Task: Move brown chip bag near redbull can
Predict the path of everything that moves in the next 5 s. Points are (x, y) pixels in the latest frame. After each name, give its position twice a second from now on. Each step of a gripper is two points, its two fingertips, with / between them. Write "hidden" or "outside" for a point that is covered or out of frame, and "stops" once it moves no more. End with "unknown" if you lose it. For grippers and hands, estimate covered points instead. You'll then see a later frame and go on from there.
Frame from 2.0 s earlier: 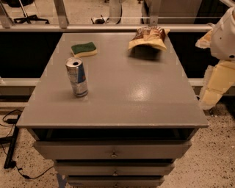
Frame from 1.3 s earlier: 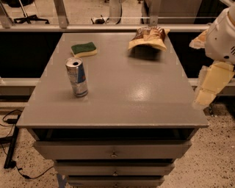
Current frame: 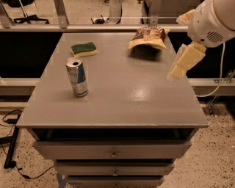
robot gripper: (170, 79)/(177, 21) (163, 73)/(172, 17) (155, 68)/(168, 14) (148, 60)/(164, 10) (139, 49)/(162, 8) (132, 49)/(156, 13) (130, 49)/(153, 22) (134, 52)/(152, 28) (138, 54)/(153, 30) (143, 46)/(149, 35) (143, 41)/(146, 36)

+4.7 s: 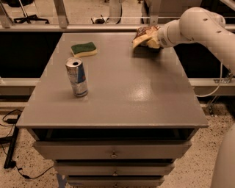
brown chip bag: (149, 38) (145, 39) (140, 40) (134, 42) (131, 43) (128, 45) (126, 50) (124, 56) (118, 61) (112, 66) (109, 70)
robot gripper: (145, 43)/(148, 37) (142, 39)/(145, 36) (139, 38)/(141, 35) (135, 38)/(137, 34) (133, 38)/(135, 34) (132, 40)/(134, 36) (132, 46)/(133, 41) (132, 53)/(132, 48) (127, 59)/(127, 53) (123, 64)/(122, 57) (121, 68)/(120, 61)

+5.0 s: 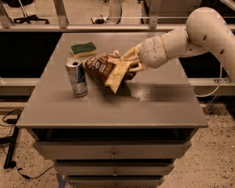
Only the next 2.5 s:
robot gripper: (121, 68)/(120, 61) (120, 70)/(119, 64) (119, 72)/(118, 66) (122, 84)/(116, 62) (129, 100)/(113, 48) (137, 96)/(125, 40)

